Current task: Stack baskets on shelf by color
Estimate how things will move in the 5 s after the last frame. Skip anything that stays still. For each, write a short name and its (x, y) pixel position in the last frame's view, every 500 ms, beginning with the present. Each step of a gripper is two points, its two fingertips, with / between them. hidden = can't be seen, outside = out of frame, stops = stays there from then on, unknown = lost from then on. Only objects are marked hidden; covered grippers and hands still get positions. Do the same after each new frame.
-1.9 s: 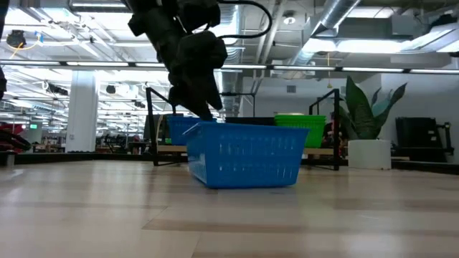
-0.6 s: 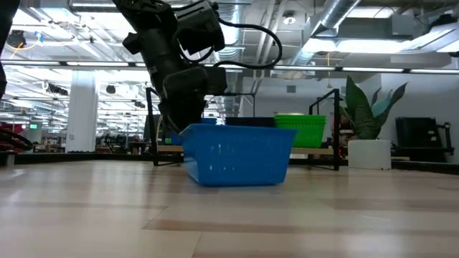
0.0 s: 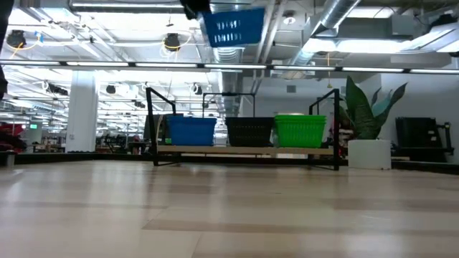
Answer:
blue plastic basket: (232, 27) (202, 72) (198, 94) (197, 100) (197, 104) (197, 106) (196, 105) (195, 109) (193, 119) (193, 128) (193, 128)
robot's left gripper: (215, 34)/(215, 34) (188, 65)/(188, 65) (188, 95)/(188, 95) (187, 95)/(187, 95) (182, 102)/(182, 102) (185, 102)/(185, 102) (184, 102)/(184, 102) (183, 102)/(184, 102) (182, 103)/(183, 101) (202, 67)/(203, 67) outside
robot's right gripper: outside outside outside outside outside outside outside outside outside (444, 81)/(458, 86) (293, 27)/(298, 37)

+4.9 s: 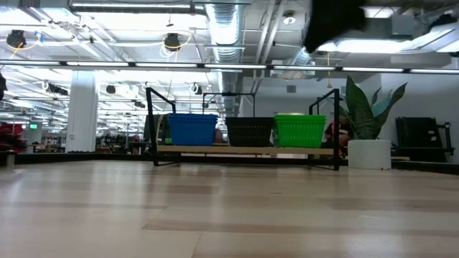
robot's left gripper: outside outside outside outside outside (88, 22)/(88, 22) (88, 36)/(88, 36) stops
robot's right gripper: (313, 52)/(320, 59) outside outside outside (381, 7)/(370, 24) (376, 40)/(367, 53) (376, 58)/(367, 69) stops

